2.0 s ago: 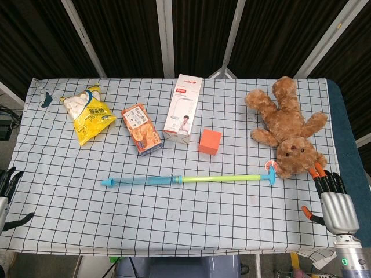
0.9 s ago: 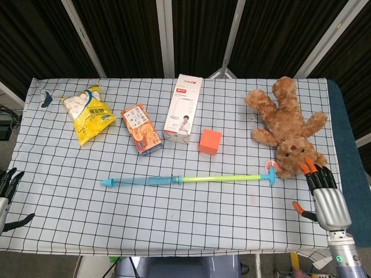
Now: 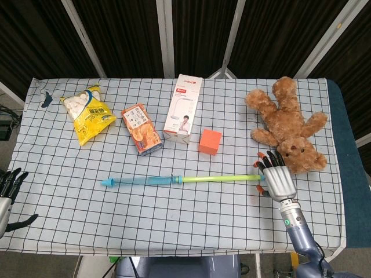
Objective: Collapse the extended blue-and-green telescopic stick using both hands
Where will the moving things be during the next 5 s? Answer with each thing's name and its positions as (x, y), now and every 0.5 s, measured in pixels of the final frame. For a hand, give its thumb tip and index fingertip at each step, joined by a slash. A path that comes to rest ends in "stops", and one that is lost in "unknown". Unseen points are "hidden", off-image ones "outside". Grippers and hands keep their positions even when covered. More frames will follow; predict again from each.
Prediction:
left hand: (38, 215)/(28, 173) (39, 215)/(30, 173) (39, 214)/(30, 173) (39, 214)/(30, 173) (40, 214)/(31, 172) (44, 213)/(35, 171) (57, 203)/(53, 170) (83, 190)/(85, 170) (108, 191)/(108, 174) (113, 187)/(113, 174) (111, 186)/(110, 177)
right hand: (258, 186)/(254, 166) (257, 184)/(254, 169) (256, 183)/(254, 171) (257, 182)/(255, 172) (258, 182)/(257, 174) (257, 185)/(255, 177) stops

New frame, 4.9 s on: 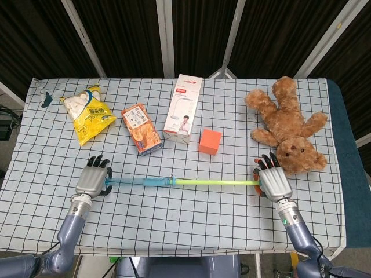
blue-and-green telescopic stick: (184, 182) (183, 181) (183, 184) (182, 184) (177, 185) (173, 186) (173, 187) (174, 188) (177, 193) stops
left hand: (111, 186)/(110, 177) (110, 185)/(109, 175) (113, 186)/(112, 177) (118, 185)/(118, 175) (121, 184)/(121, 174) (124, 185)/(124, 175) (127, 187)/(127, 177) (130, 188)/(130, 179) (131, 194)/(134, 171) (114, 196)/(117, 163) (73, 200)/(69, 160)
right hand: (256, 186)/(256, 178) (256, 185)/(255, 178) (249, 188)/(248, 180) (242, 191)/(242, 183) (230, 193)/(229, 185) (219, 195)/(218, 187) (217, 195)/(216, 187) (217, 195)/(216, 186) (223, 194)/(217, 168) (247, 191)/(243, 158) (285, 192)/(290, 155)

